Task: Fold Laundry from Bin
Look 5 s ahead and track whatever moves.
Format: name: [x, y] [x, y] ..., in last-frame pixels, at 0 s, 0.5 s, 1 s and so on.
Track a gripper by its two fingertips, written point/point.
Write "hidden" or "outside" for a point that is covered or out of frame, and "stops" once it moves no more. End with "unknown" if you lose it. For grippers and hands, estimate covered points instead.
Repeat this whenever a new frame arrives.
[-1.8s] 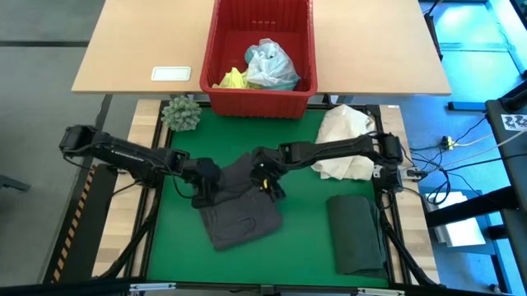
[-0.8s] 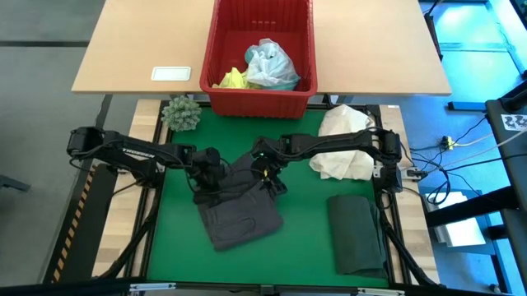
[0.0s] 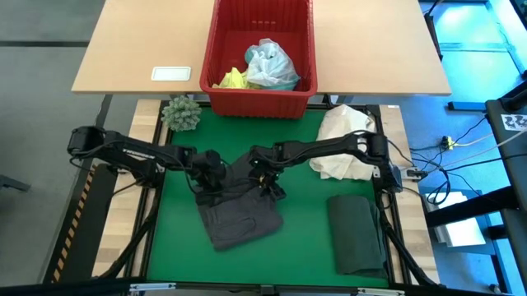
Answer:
dark grey trousers: [240, 203] [240, 203] [240, 205] [240, 204] [238, 205] [236, 203] [234, 204] [230, 209] [228, 209] [227, 207] [225, 197]
robot's left gripper: [224, 192]/[222, 198] [223, 197]/[222, 201] [219, 206]/[219, 206] [214, 212]/[214, 212] [212, 221]/[212, 221] [211, 220]/[211, 220] [209, 222]/[209, 222] [212, 225]/[212, 225] [222, 220]/[222, 221] [205, 205]/[205, 206] [208, 207]/[208, 208]
robot's right gripper: [261, 197]/[255, 188] [261, 196]/[258, 191] [260, 192]/[260, 192] [256, 182]/[256, 182] [255, 179]/[255, 179] [256, 171]/[256, 170] [258, 176]/[257, 173] [254, 187]/[249, 172] [258, 199]/[253, 185] [261, 215]/[259, 209] [260, 195]/[260, 194]

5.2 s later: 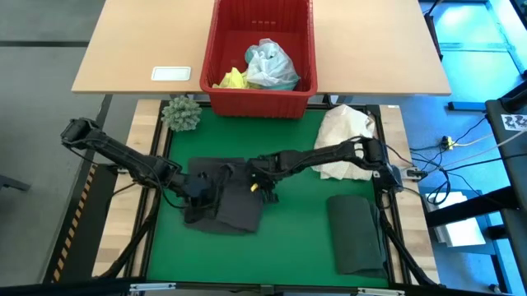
robot's left gripper: [214, 208]/[214, 209] [207, 194]/[207, 195] [197, 187]/[199, 194] [187, 200]/[190, 205] [211, 220]/[211, 225] [216, 227]/[215, 233] [224, 195]/[222, 202] [227, 189]/[224, 194] [229, 186]/[224, 194] [234, 184]/[227, 192] [236, 184]/[233, 188]
robot's right gripper: [261, 185]/[261, 184] [261, 179]/[260, 178] [257, 191]/[256, 190] [258, 208]/[258, 208] [264, 184]/[264, 183] [258, 170]/[258, 169] [257, 199]/[257, 198] [261, 196]/[260, 195] [263, 190]/[263, 189] [271, 191]/[271, 190] [272, 192]/[272, 191]

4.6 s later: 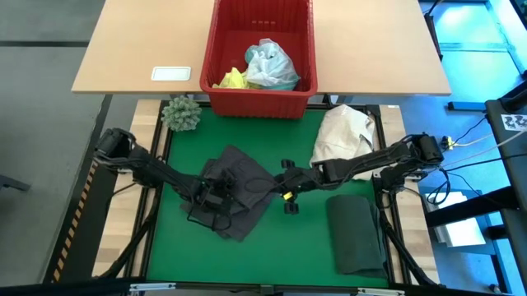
dark grey trousers: [231, 195] [232, 192] [233, 190] [230, 197] [230, 202] [230, 208] [229, 222] [226, 227] [226, 227] [227, 225] [228, 222]
robot's left gripper: [233, 184]/[226, 192] [236, 183]/[235, 185] [237, 177]/[237, 177] [232, 176]/[232, 176] [231, 177]/[231, 177] [228, 197]/[228, 197] [213, 217]/[213, 217] [210, 228]/[210, 228] [212, 219]/[208, 227] [213, 232]/[206, 239] [216, 236]/[209, 242]
robot's right gripper: [271, 191]/[271, 190] [272, 192]/[272, 191] [273, 194]/[273, 193] [269, 199]/[269, 198] [266, 190]/[266, 189] [268, 172]/[268, 171] [261, 177]/[261, 176] [257, 212]/[257, 211] [257, 210]/[257, 209] [251, 199]/[251, 198] [243, 204]/[243, 203]

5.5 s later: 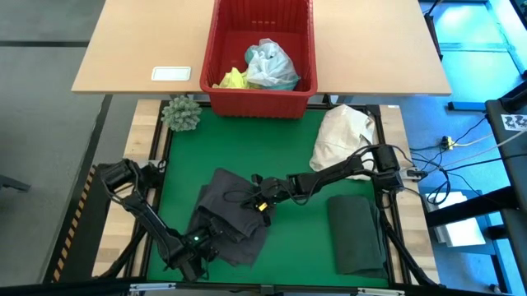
dark grey trousers: [229, 218] [230, 216] [232, 214] [232, 214] [232, 214] [232, 214] [234, 213] [236, 211] stops
robot's left gripper: [228, 222]/[223, 226] [230, 218]/[225, 222] [227, 223]/[222, 227] [230, 219]/[226, 225] [229, 221]/[221, 232] [229, 211]/[220, 222] [238, 202]/[231, 213] [239, 203]/[231, 214] [243, 194]/[240, 202] [242, 196]/[242, 196] [245, 197]/[245, 198]
robot's right gripper: [241, 207]/[241, 206] [243, 206]/[243, 205] [244, 206]/[243, 205] [243, 206]/[243, 205] [243, 205]/[243, 204] [243, 205]/[243, 204] [244, 205]/[244, 205] [245, 207]/[245, 206] [246, 208]/[246, 207] [249, 199]/[249, 198] [257, 197]/[257, 196]

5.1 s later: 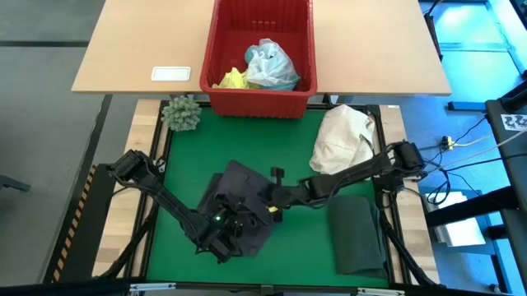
dark grey trousers: [239, 209] [239, 209] [239, 208] [239, 207] [240, 206] [240, 199] [240, 195] stops
robot's left gripper: [245, 198]/[245, 199] [246, 195]/[244, 200] [247, 191]/[244, 200] [246, 194]/[245, 194] [246, 189]/[245, 190] [247, 175]/[247, 176] [243, 173]/[243, 173] [239, 190]/[239, 191] [231, 212]/[231, 213] [227, 204]/[225, 213] [224, 209]/[221, 219]
robot's right gripper: [258, 193]/[258, 192] [248, 203]/[248, 202] [246, 206]/[246, 205] [257, 193]/[257, 191] [264, 218]/[264, 216] [262, 223]/[262, 223] [269, 201]/[269, 201] [264, 185]/[264, 185] [264, 184]/[264, 184] [265, 192]/[265, 192] [273, 205]/[273, 205]

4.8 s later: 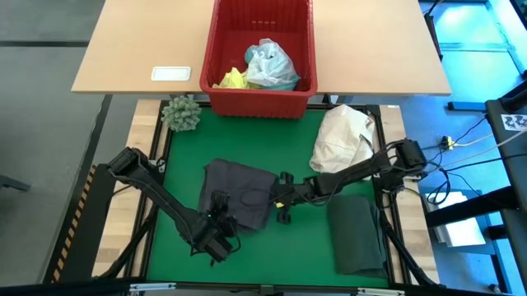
robot's left gripper: [227, 207]/[224, 217] [221, 199]/[220, 208] [220, 190]/[221, 192] [227, 180]/[227, 180] [232, 169]/[232, 169] [230, 157]/[230, 157] [230, 156]/[230, 156] [229, 188]/[229, 188] [226, 201]/[226, 201] [232, 195]/[232, 195] [232, 190]/[232, 190]
robot's right gripper: [269, 201]/[269, 201] [269, 208]/[269, 208] [253, 197]/[253, 197] [256, 184]/[256, 184] [257, 181]/[257, 181] [265, 170]/[265, 170] [265, 166]/[265, 166] [255, 192]/[255, 192] [258, 200]/[258, 200] [259, 189]/[259, 189] [266, 170]/[268, 163]

